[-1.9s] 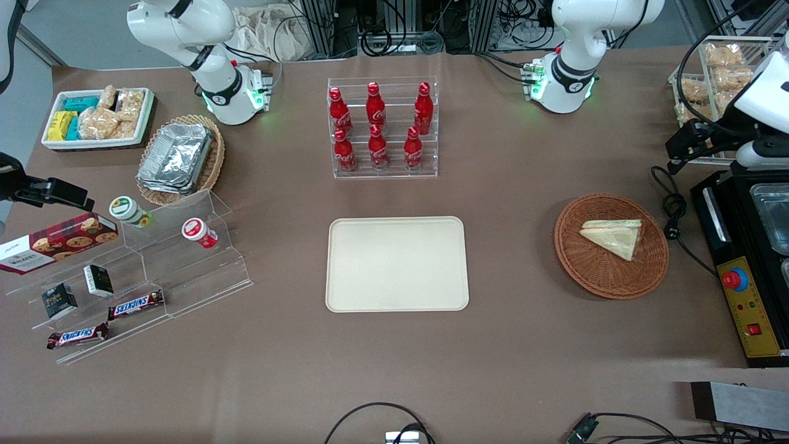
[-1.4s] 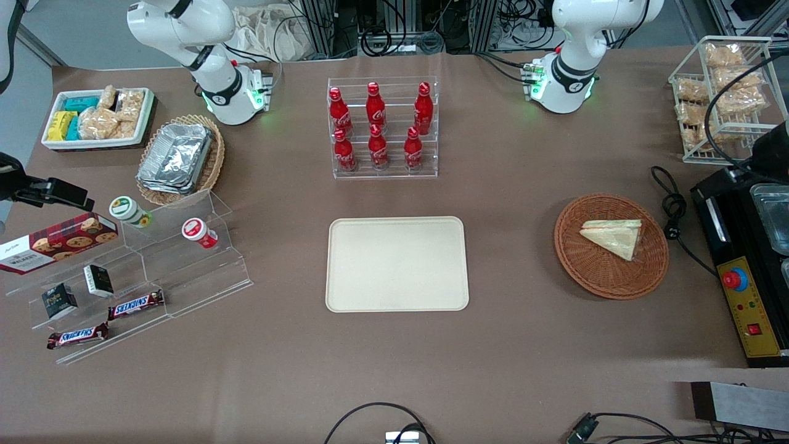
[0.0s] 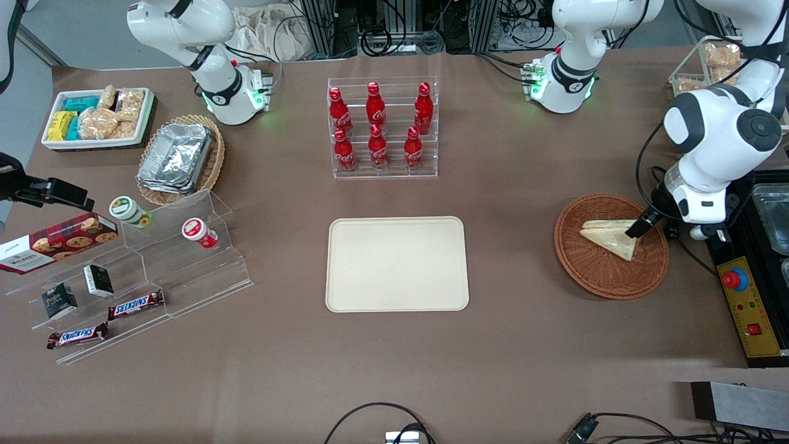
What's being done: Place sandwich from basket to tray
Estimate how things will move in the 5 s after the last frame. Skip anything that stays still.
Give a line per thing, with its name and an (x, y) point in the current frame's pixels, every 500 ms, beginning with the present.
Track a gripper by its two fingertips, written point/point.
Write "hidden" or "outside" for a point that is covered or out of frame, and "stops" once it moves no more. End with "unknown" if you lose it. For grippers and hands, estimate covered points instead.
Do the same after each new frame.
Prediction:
triangular sandwich: (615, 236) (615, 236) (615, 236) (615, 236) (613, 236) (607, 232) (599, 226) (572, 226) (538, 229) (502, 228) (479, 231)
gripper: (629, 234)/(649, 212) (627, 240)/(642, 217) (624, 246)/(638, 223) (622, 247)/(633, 227) (623, 242)/(627, 235) (620, 239)/(623, 234) (610, 231)/(614, 228) (583, 231)/(589, 228) (545, 234)/(552, 232) (507, 233)/(514, 232) (478, 233)/(485, 232)

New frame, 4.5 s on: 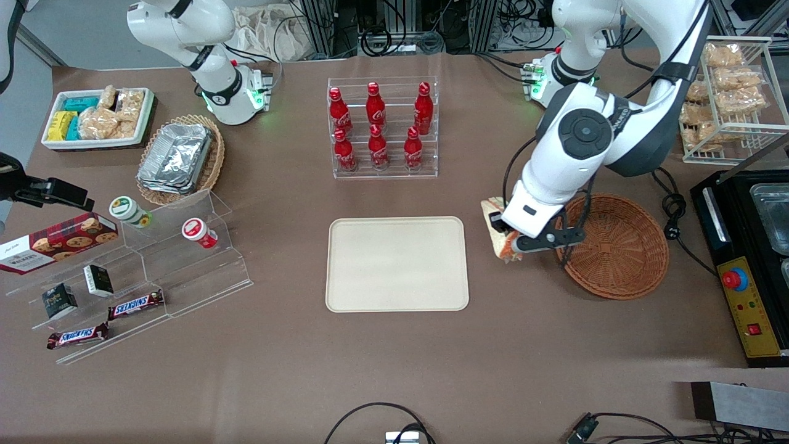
triangular sandwich: (502, 228) (479, 231) (461, 236) (445, 242) (442, 243) (440, 246) stops
gripper: (507, 233)/(514, 232) (478, 233)/(485, 232) (441, 241)/(447, 241) (439, 250)/(445, 249) (434, 252)/(440, 252) (433, 252)/(438, 253) (427, 254)/(444, 255) (417, 256)/(450, 257) (422, 258)/(456, 258) (439, 260)/(476, 257) (492, 272)/(533, 261)

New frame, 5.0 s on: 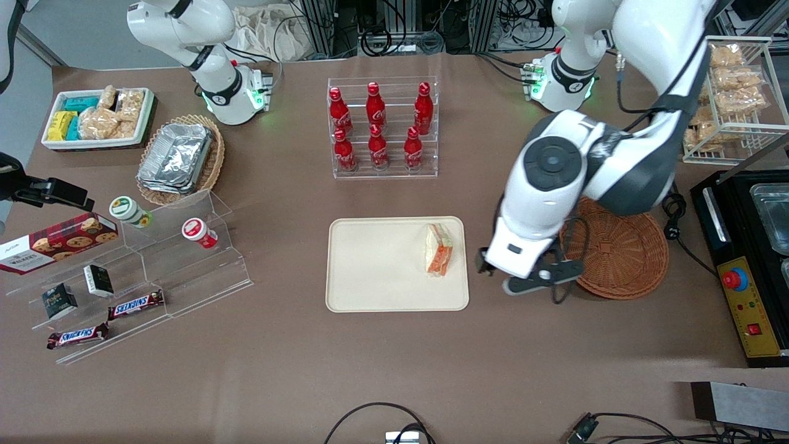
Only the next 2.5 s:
gripper: (493, 273)/(535, 261) (540, 278)/(584, 266) (619, 251)/(669, 250) (643, 214)/(698, 213) (663, 174)/(721, 175) (670, 157)/(729, 158)

